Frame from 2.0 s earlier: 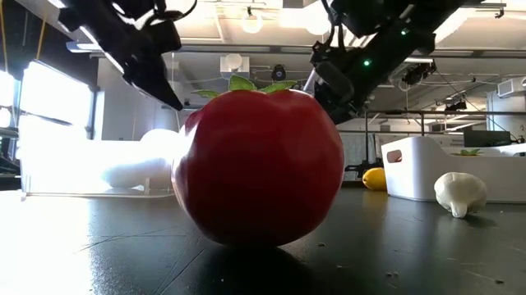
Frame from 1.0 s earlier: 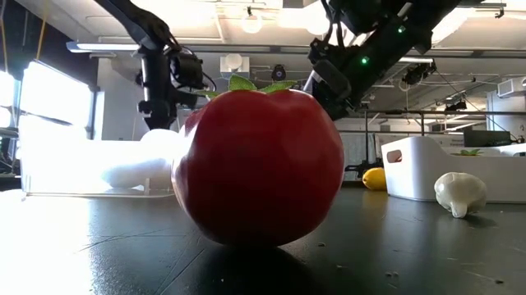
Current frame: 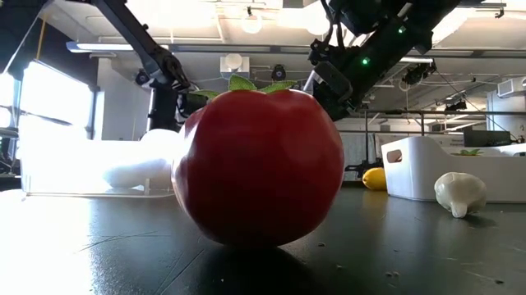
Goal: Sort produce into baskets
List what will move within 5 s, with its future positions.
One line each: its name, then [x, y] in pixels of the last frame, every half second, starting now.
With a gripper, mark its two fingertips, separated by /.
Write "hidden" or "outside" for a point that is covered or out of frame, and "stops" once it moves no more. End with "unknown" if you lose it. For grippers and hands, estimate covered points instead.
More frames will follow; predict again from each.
small yellow lemon: hidden hidden [113, 109] [91, 139] [83, 145] [77, 145] [71, 144] [66, 160] [65, 169] stops
translucent plastic bin: [104, 167] [104, 167] [104, 167] [104, 167] [101, 167] [97, 167] [94, 166] stops
left gripper: [156, 175]/[176, 174] [128, 128]/[148, 124] [101, 111]/[124, 106] [76, 140]/[106, 137] [66, 144]/[99, 144] [60, 143]/[96, 144] [53, 141]/[92, 144] [51, 140]/[96, 142] [60, 139]/[101, 140] [126, 114]/[134, 113] [185, 80]/[158, 89]
right gripper: [302, 145]/[298, 142] [305, 147]/[300, 144] [306, 148]/[301, 145] [306, 148]/[301, 145] [306, 148]/[301, 145] [306, 148]/[301, 145] [306, 148]/[301, 145] [306, 148]/[301, 145] [306, 148]/[301, 145] [300, 151]/[295, 148] [279, 152]/[275, 149]

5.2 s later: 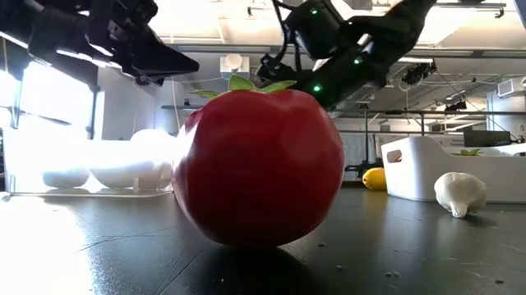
right gripper: [267, 152]/[264, 149] [281, 154]/[277, 151] [295, 155]/[290, 152] [290, 139]/[286, 137] [292, 137]/[288, 135] [294, 149]/[291, 147] [292, 152]/[288, 149] [288, 136]/[285, 133] [306, 141]/[302, 136] [334, 92]/[339, 84] [311, 85]/[310, 80]

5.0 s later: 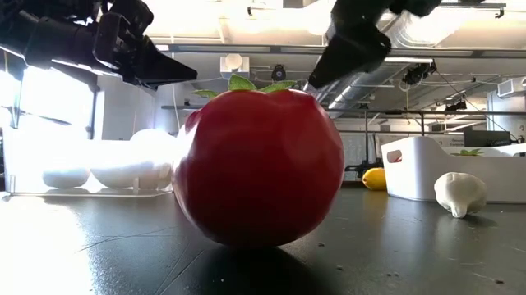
red tomato with green leaves: [258, 166] [258, 166] [258, 166] [258, 166] [235, 167] [333, 27] [441, 95] [458, 155] [459, 169] stops
left gripper: [197, 75]/[156, 90] [197, 75]/[155, 91] [197, 78]/[154, 94] [196, 81]/[152, 97] [196, 84]/[150, 99] [196, 86]/[149, 101] [195, 86]/[149, 101] [195, 85]/[149, 100] [192, 89]/[148, 102] [190, 96]/[145, 106] [186, 92]/[144, 104]
right gripper: [311, 85]/[310, 80] [281, 91]/[279, 80] [275, 84]/[279, 92] [275, 75]/[288, 107] [260, 162]/[247, 149] [335, 13]/[322, 23] [433, 88]/[452, 93] [442, 152]/[475, 156] [441, 154]/[482, 157] [430, 84]/[450, 103] [464, 96]/[454, 56]

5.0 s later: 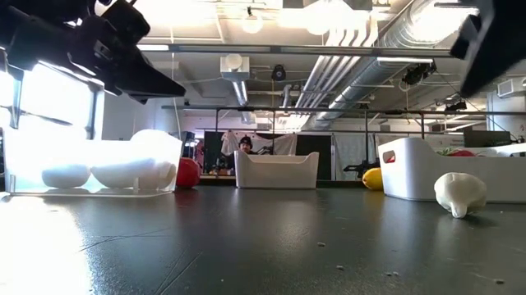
white garlic bulb: [460, 193] [447, 192] [417, 192] [408, 193] [406, 193] [376, 175] [317, 136] [290, 135] hidden hidden hidden
left gripper: [186, 92]/[144, 104] [185, 90]/[143, 103] [185, 90]/[143, 103] [184, 92]/[142, 104] [183, 94]/[142, 105] [182, 95]/[141, 106] [182, 96]/[141, 107] [185, 106]/[140, 115] [186, 114]/[139, 119] [188, 116]/[139, 119] [188, 117]/[167, 117]
right gripper: [464, 96]/[454, 56] [454, 163]/[439, 148] [445, 176]/[430, 160] [432, 181]/[414, 167] [417, 188]/[396, 178] [382, 172]/[368, 163] [316, 135]/[317, 129] [287, 135]/[292, 131] [284, 145]/[288, 142] [283, 150]/[286, 145] [282, 139]/[286, 134]

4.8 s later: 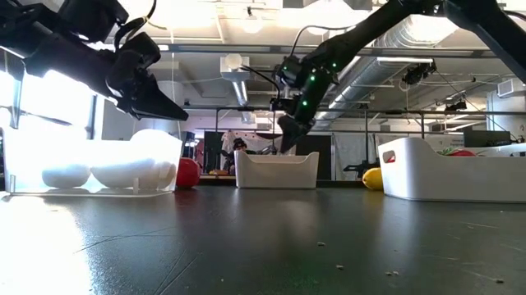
oval yellow lemon: [378, 179] [378, 179] [378, 179] [378, 179] [378, 179] [377, 179] [349, 149] [304, 77] [268, 8] hidden hidden
left gripper: [188, 117]/[139, 120] [187, 116]/[181, 116] [187, 116]/[182, 116] [187, 116]/[182, 116] [187, 116]/[182, 116] [187, 116]/[159, 118] [192, 105]/[148, 114] [197, 81]/[154, 105] [204, 53]/[164, 91] [227, 24]/[185, 61] [245, 0]/[204, 35]
right gripper: [282, 152]/[285, 147] [282, 119]/[286, 115] [307, 113]/[311, 108] [360, 143]/[361, 138] [378, 166]/[370, 160] [380, 180]/[368, 173] [348, 154]/[347, 147] [303, 79]/[308, 80] [271, 7]/[275, 16] [263, 3]/[269, 7] [256, 0]/[265, 0]

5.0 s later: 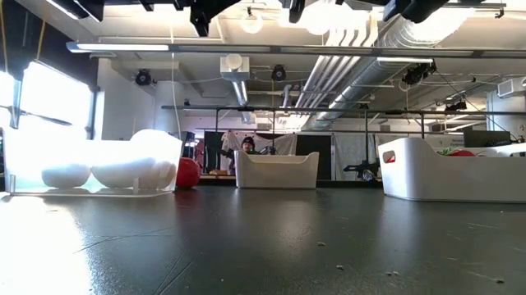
oval yellow lemon: hidden hidden hidden hidden hidden hidden [221, 25] [157, 72] [98, 112] [75, 137] [73, 147]
left gripper: [245, 0]/[204, 35] [244, 0]/[205, 33] [242, 0]/[206, 31] [245, 0]/[206, 34] [247, 0]/[206, 36] [237, 16]/[213, 36] [216, 39]/[207, 46] [142, 80]/[141, 79] [73, 117]/[82, 107] [46, 140]/[59, 133] [44, 151]/[56, 143]
right gripper: [256, 0]/[265, 0] [256, 0]/[265, 0] [256, 0]/[265, 0] [253, 0]/[261, 0] [248, 0]/[258, 0] [248, 0]/[279, 11] [248, 0]/[296, 20] [245, 0]/[295, 26] [241, 2]/[295, 32] [241, 17]/[298, 42] [247, 52]/[307, 62]

